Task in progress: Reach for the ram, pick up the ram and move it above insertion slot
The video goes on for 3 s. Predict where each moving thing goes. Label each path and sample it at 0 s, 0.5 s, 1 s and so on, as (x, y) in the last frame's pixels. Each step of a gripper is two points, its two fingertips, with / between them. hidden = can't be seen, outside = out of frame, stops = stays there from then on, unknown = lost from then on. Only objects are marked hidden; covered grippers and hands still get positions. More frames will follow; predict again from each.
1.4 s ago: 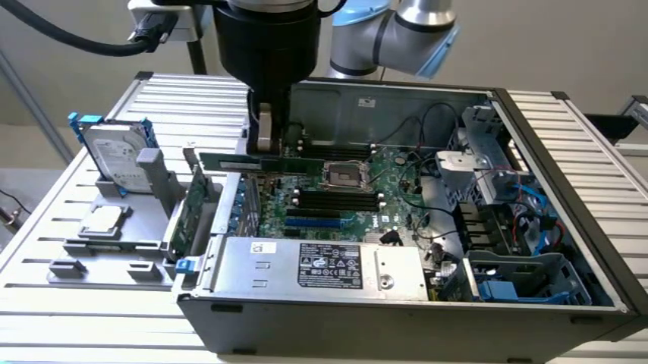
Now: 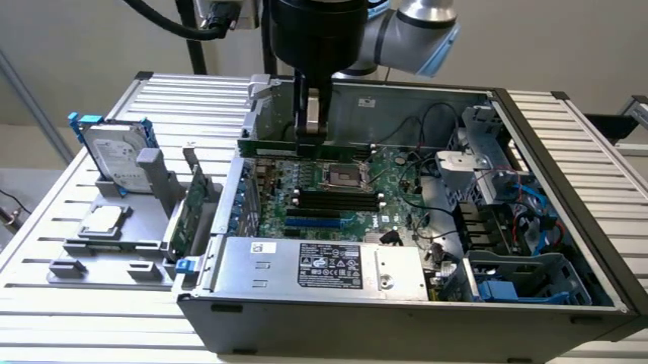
green RAM stick: (297, 151) (306, 145) (316, 139) (325, 133) (334, 127) (342, 122) (350, 117)
gripper: (314, 152)/(315, 155) (325, 147)/(325, 150) (334, 141)/(334, 143) (342, 134)/(342, 136) (350, 128)/(351, 130) (360, 124)/(360, 126) (363, 119)/(364, 121)

